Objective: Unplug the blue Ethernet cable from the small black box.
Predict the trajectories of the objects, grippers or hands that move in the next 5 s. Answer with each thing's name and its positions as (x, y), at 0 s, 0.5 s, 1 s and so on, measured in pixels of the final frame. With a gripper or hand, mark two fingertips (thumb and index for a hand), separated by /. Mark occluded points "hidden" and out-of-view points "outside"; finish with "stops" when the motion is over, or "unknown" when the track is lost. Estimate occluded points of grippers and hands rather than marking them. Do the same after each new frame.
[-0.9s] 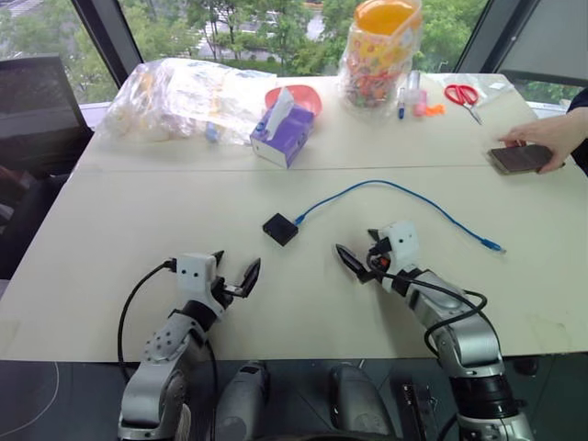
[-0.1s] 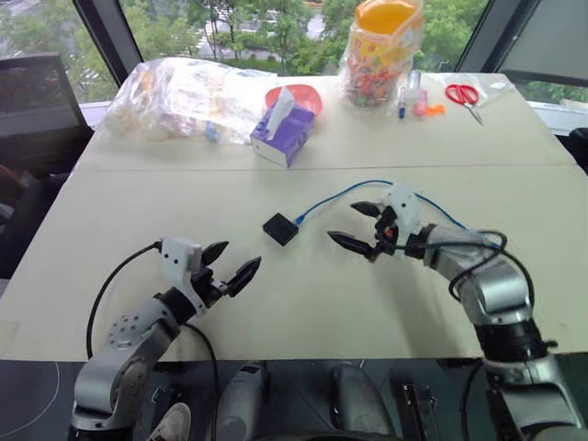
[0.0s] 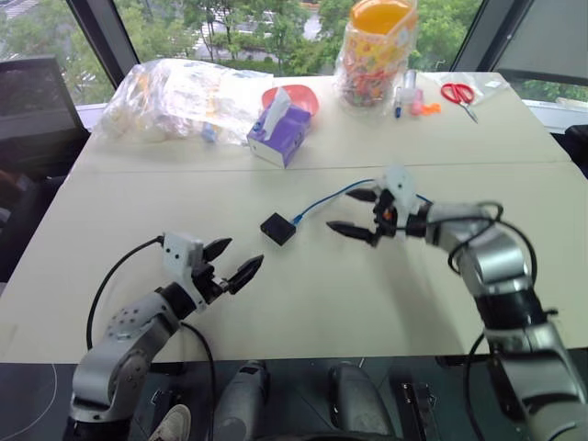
small black box: (277, 229) (274, 230) (269, 230) (266, 230) (262, 229) (283, 195) (276, 174) (267, 181) (266, 188) (258, 203) (252, 205)
blue Ethernet cable: (401, 188) (396, 187) (390, 187) (386, 187) (383, 186) (397, 180) (390, 189) (384, 193) (382, 193) (380, 196) (379, 202)
left gripper: (232, 238)/(264, 255) (216, 225)/(247, 243) (194, 229)/(228, 246) (183, 224)/(219, 241) (176, 211)/(216, 228) (223, 184)/(254, 195) (245, 187)/(271, 201) (254, 185)/(279, 199) (266, 182)/(273, 189) (257, 198)/(263, 206) (251, 199)/(258, 207)
right gripper: (345, 193)/(325, 223) (316, 197)/(314, 222) (293, 206)/(305, 229) (284, 213)/(294, 228) (283, 217)/(288, 222) (305, 188)/(306, 194) (301, 164)/(300, 172) (294, 173)/(293, 180) (293, 178)/(292, 186) (286, 174)/(274, 221) (286, 190)/(285, 234)

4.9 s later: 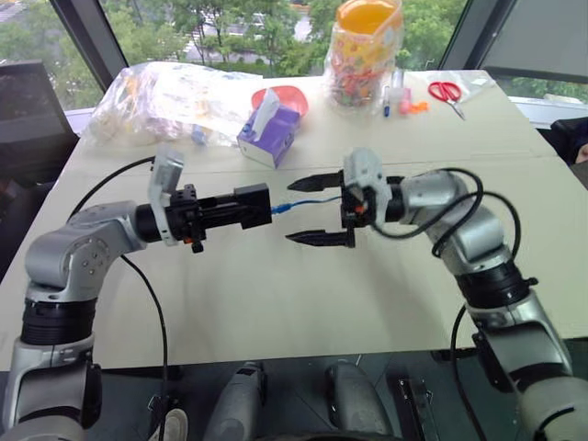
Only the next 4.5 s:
small black box: (253, 206) (251, 204) (253, 202) (255, 202) (255, 206) (255, 209) (250, 217) (270, 209) (290, 200) (294, 202)
blue Ethernet cable: (379, 199) (380, 211) (382, 212) (385, 214) (386, 216) (387, 218) (422, 203) (448, 195) (458, 195) (458, 194)
left gripper: (252, 199)/(258, 208) (250, 197)/(256, 207) (252, 195)/(258, 205) (254, 196)/(261, 206) (254, 200)/(261, 210) (254, 204)/(261, 213) (250, 212)/(256, 222) (270, 205)/(276, 214) (289, 196)/(296, 204) (293, 198)/(300, 206)
right gripper: (287, 187)/(285, 236) (284, 202)/(285, 227) (278, 201)/(277, 230) (277, 203)/(275, 220) (279, 208)/(277, 220) (281, 211)/(278, 220) (313, 198)/(311, 204) (338, 188)/(330, 195) (358, 165)/(337, 179) (368, 166)/(342, 182)
human hand: (577, 163)/(579, 152) (580, 164)/(582, 153) (580, 164)/(582, 153) (580, 164)/(582, 153) (580, 168)/(583, 156) (582, 174)/(584, 161) (580, 170)/(583, 158) (577, 164)/(581, 153) stops

